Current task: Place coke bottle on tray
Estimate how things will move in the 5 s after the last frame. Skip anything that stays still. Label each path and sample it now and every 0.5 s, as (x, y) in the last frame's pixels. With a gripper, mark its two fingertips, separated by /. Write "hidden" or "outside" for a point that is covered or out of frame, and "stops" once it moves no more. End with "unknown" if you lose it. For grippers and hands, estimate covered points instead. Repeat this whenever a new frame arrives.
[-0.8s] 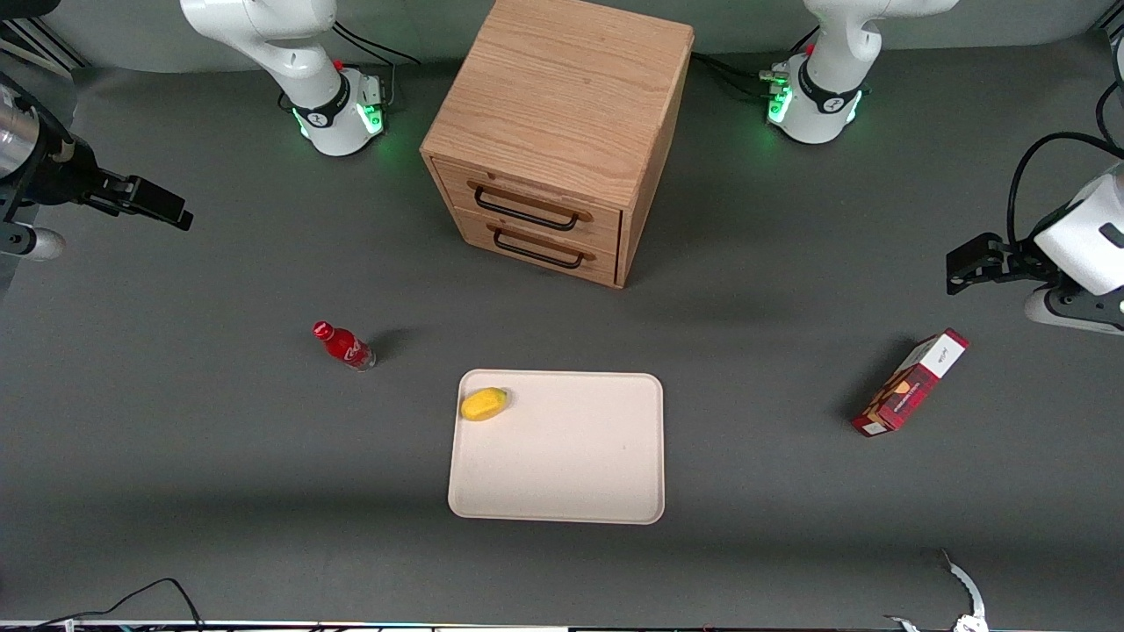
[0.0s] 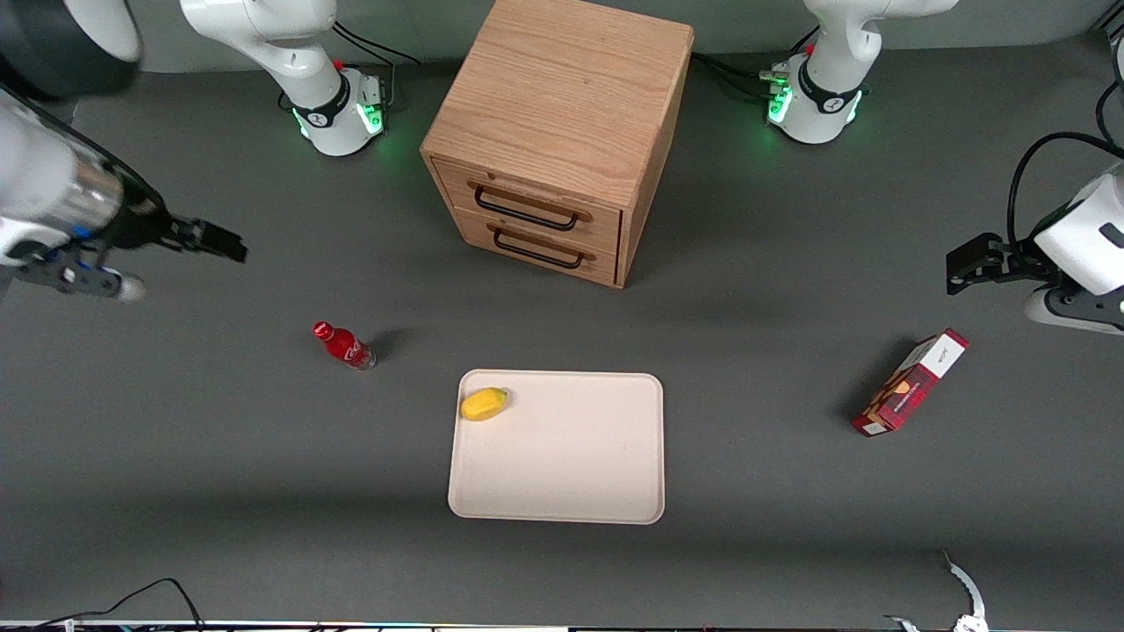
red coke bottle: (348, 348) (348, 348) (348, 348) (346, 346) (299, 320) (265, 301) (386, 386) (455, 457) (472, 467) stops
gripper: (186, 246)/(243, 256) (289, 312)/(335, 324) (303, 330)/(342, 341) (325, 334)/(340, 338) (275, 306)/(293, 310) (217, 278)/(239, 281) (352, 374)/(369, 384) (428, 446)/(441, 458) (446, 450)/(461, 466) (381, 401)/(431, 432) (169, 248)/(239, 263)

